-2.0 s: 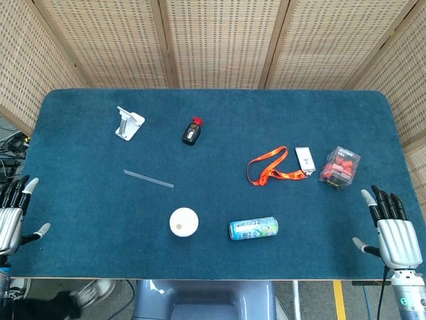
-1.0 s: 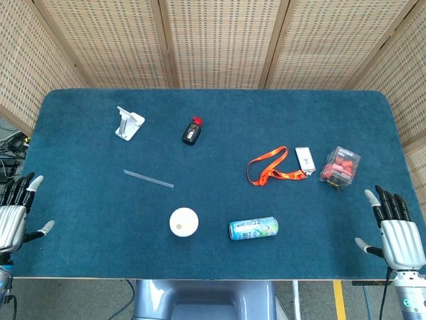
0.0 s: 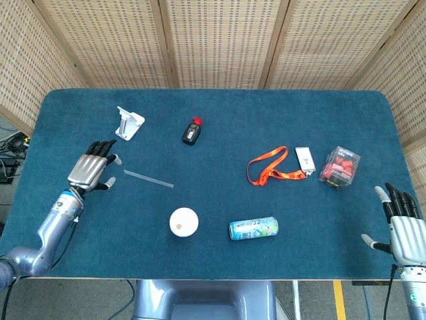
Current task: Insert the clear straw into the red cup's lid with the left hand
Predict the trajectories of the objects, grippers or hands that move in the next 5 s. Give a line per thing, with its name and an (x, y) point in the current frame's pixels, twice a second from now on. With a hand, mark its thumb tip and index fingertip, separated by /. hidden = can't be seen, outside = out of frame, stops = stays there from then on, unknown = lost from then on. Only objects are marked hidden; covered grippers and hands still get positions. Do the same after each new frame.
clear straw: (149, 179) (149, 179) (149, 179) (149, 179) (149, 179) (149, 179) (146, 180) (147, 173) (161, 173) (179, 198) (180, 216)
left robot hand: (114, 178)/(120, 164) (130, 176)/(135, 167) (136, 180)/(141, 171) (144, 181)/(148, 173) (146, 183)/(150, 176) (148, 184)/(151, 178) (146, 182)/(148, 179) (147, 174)/(150, 171) (162, 174)/(165, 170) (177, 201)/(182, 197) (179, 217)/(184, 214)
right robot hand: (362, 235)/(376, 187) (365, 233)/(379, 186) stops

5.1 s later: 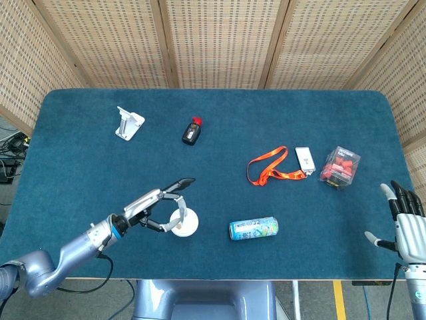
left robot hand: (179, 219)/(184, 217) (180, 222)/(185, 218) (181, 223)/(186, 220) (180, 223)/(184, 219) (180, 223)/(185, 219) (181, 222)/(186, 218) (182, 224)/(187, 219) (181, 224)/(185, 219) (180, 225)/(184, 219) (178, 223)/(185, 206) (176, 221)/(189, 185)

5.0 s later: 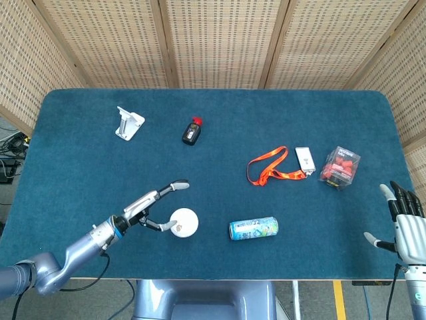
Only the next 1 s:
left robot hand: (176, 221)/(189, 185) (178, 209)/(192, 174) (171, 201)/(181, 163)

